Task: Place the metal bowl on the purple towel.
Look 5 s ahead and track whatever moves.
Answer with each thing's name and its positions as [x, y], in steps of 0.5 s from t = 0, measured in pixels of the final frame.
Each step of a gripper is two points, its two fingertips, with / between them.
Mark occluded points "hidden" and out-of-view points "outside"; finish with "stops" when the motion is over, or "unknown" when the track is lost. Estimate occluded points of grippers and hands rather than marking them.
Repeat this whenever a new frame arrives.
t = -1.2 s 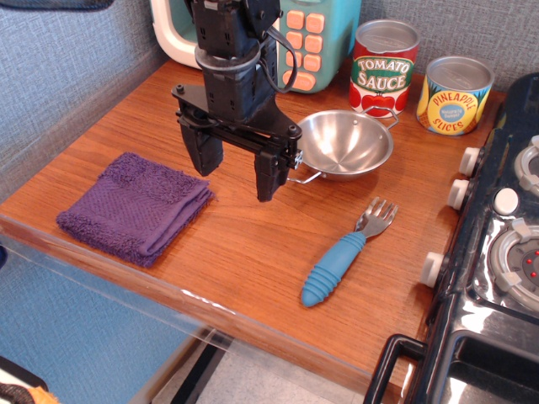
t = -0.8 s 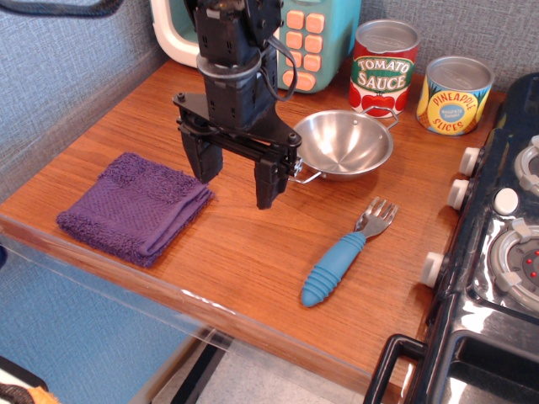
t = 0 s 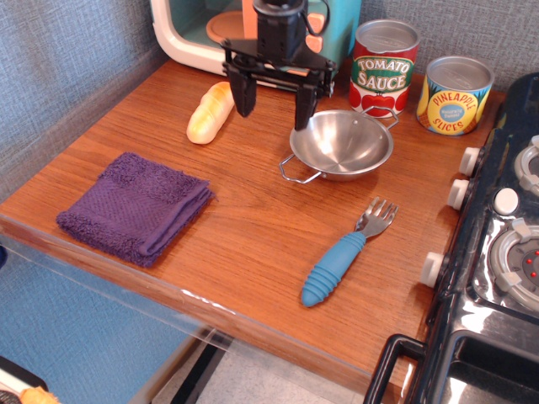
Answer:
metal bowl with two handles: [341, 146] [343, 146] [351, 146] [349, 136] [341, 118] [209, 143] [147, 159] [123, 173] [121, 182] [116, 183] [114, 183]
black robot gripper: [245, 115]/[301, 129] [267, 142]/[317, 155] [290, 152]/[321, 159] [292, 141]/[311, 145] [281, 115]/[291, 119] [150, 146]/[162, 149] [89, 159]/[102, 164] [66, 173]/[80, 178] [63, 183]/[85, 188] [46, 167]/[92, 174] [59, 137]/[118, 151]

